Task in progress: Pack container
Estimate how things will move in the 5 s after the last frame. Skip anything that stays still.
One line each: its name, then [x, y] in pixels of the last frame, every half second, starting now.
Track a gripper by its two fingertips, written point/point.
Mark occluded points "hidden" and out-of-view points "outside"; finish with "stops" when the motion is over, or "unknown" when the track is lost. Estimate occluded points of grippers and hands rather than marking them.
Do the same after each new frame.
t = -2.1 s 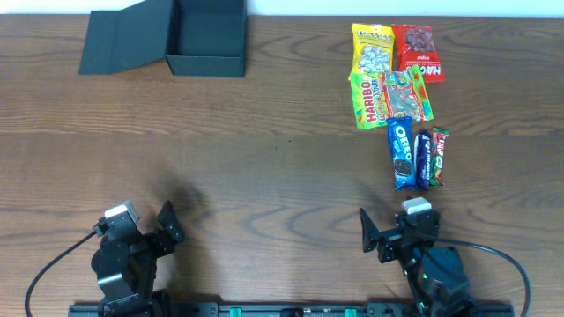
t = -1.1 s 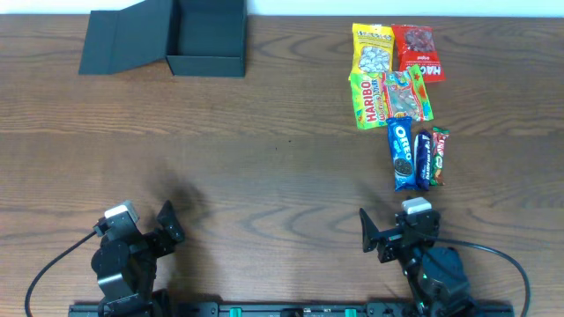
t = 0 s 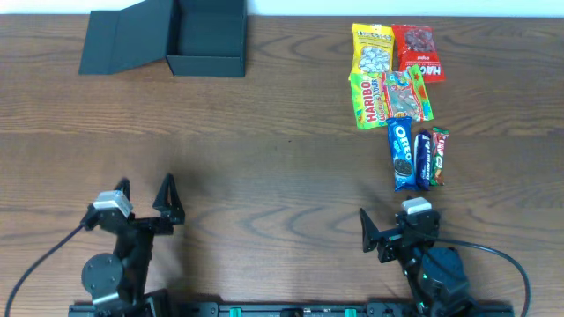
dark box with hinged lid: [166, 37] [166, 37] [166, 37] [166, 37] [170, 68] [172, 95] [172, 96] [172, 96] [172, 96] [197, 91] [265, 90]
left gripper: [124, 179]/[170, 173] [115, 99]/[160, 98] [187, 25]/[194, 52] [216, 29]/[216, 58] [228, 66]/[228, 89] [232, 92]/[230, 114] [246, 87]/[243, 110] [266, 79]/[263, 103] [267, 92]/[261, 114] [282, 85]/[263, 114] [330, 114]/[302, 131]

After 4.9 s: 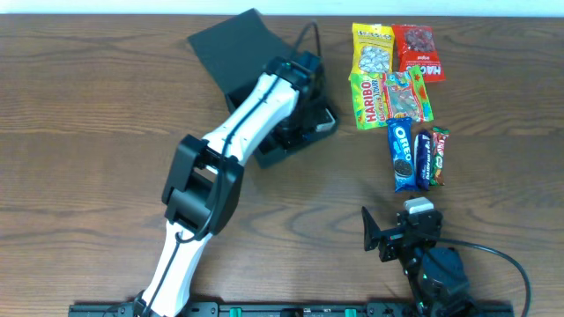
dark box with hinged lid: [264, 90] [267, 90] [267, 90] [264, 91] [268, 91] [275, 92] [280, 97] stops
left gripper: [330, 120]/[301, 137] [330, 91]/[307, 110] [270, 86]/[250, 107] [264, 116]/[245, 131] [260, 125]/[241, 136] [261, 124]/[239, 132] [265, 131]/[241, 134] [270, 104]/[259, 119] [276, 77]/[274, 105] [283, 65]/[279, 99] [287, 59]/[283, 96]
right gripper: [363, 207]/[403, 210] [363, 207]/[403, 210] [363, 207]/[403, 210] [363, 207]/[403, 210] [363, 207]/[403, 210] [363, 207]/[403, 210] [363, 207]/[403, 210] [363, 207]/[403, 210] [364, 202]/[399, 202] [365, 194]/[394, 189] [379, 168]/[396, 159]

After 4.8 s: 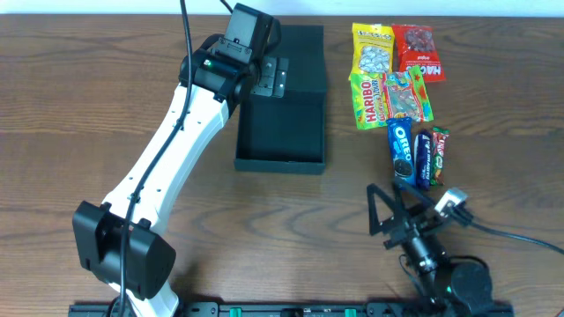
green Haribo bag: [391, 98] [391, 98] [391, 98] [393, 97] [397, 97] [365, 66] [328, 82] [292, 112] [270, 130] stops
left gripper: [286, 60]/[282, 97] [288, 59]/[283, 96] [290, 58]/[285, 95] [288, 61]/[283, 98] [278, 60]/[274, 96] [236, 42]/[235, 80] [209, 34]/[211, 74] [189, 30]/[193, 71] [177, 27]/[182, 70] stops
right gripper: [370, 186]/[395, 180] [391, 142]/[398, 127] [409, 105]/[401, 83] [391, 105]/[388, 79] [388, 103]/[387, 80] [377, 78]/[372, 58] [342, 90]/[340, 75] [302, 112]/[305, 102] [286, 124]/[289, 113] [303, 118]/[302, 98] [327, 126]/[324, 100]

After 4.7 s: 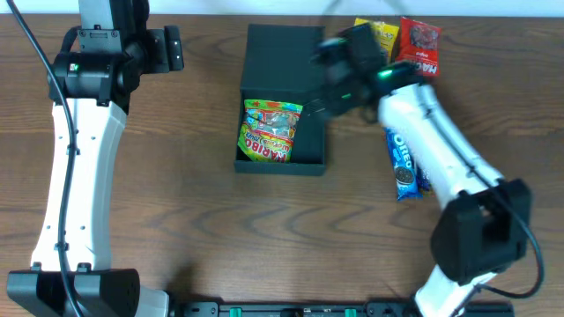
blue Oreo pack: [403, 161] [403, 161] [403, 161] [392, 138] [354, 117] [310, 127] [309, 131] stops
left gripper: [177, 27]/[182, 70] [179, 27]/[183, 70] [180, 27]/[184, 70] [181, 27]/[184, 70] [182, 28]/[185, 70] [184, 31]/[187, 74] [185, 33]/[188, 76] stops
right gripper: [310, 116]/[307, 92] [338, 133]/[335, 106] [365, 149]/[364, 121] [372, 122]/[371, 99] [344, 96]/[344, 76] [307, 90]/[308, 69] [324, 64]/[326, 33] [353, 58]/[360, 26] [356, 57]/[361, 31] [362, 59]/[365, 42] [353, 58]/[355, 40]

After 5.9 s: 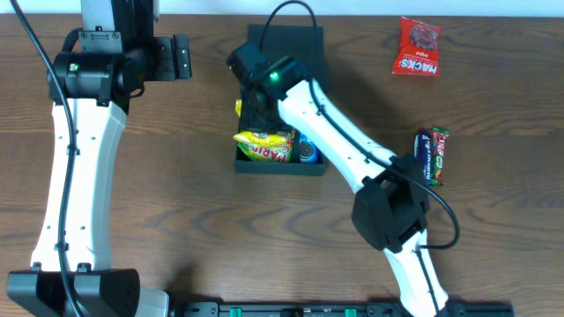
red Hacks candy bag: [418, 47] [418, 47] [418, 47] [418, 47] [418, 47] [419, 48] [425, 53] [423, 63] stops
right gripper: [249, 129]/[255, 118] [249, 140]/[254, 128] [249, 130]/[251, 105] [345, 53]/[351, 22] [391, 36]/[399, 9] [400, 63]/[406, 40] [408, 64]/[412, 44] [401, 55]/[403, 28] [401, 59]/[401, 30] [405, 78]/[402, 54] [414, 75]/[412, 55]

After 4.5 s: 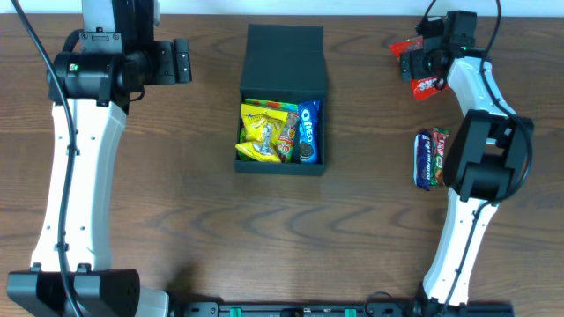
red Hacks candy bag: [421, 67] [423, 65] [397, 63] [300, 92] [262, 120] [263, 127] [272, 121] [268, 129] [270, 131] [273, 132] [276, 133]
right gripper: [405, 78]/[402, 54] [414, 75]/[412, 55] [389, 67]/[389, 47] [291, 92]/[294, 72] [243, 124]/[248, 108] [243, 132]/[248, 118] [252, 124]/[257, 109] [243, 120]/[246, 97] [251, 125]/[248, 106] [263, 131]/[254, 120] [271, 124]/[257, 117]

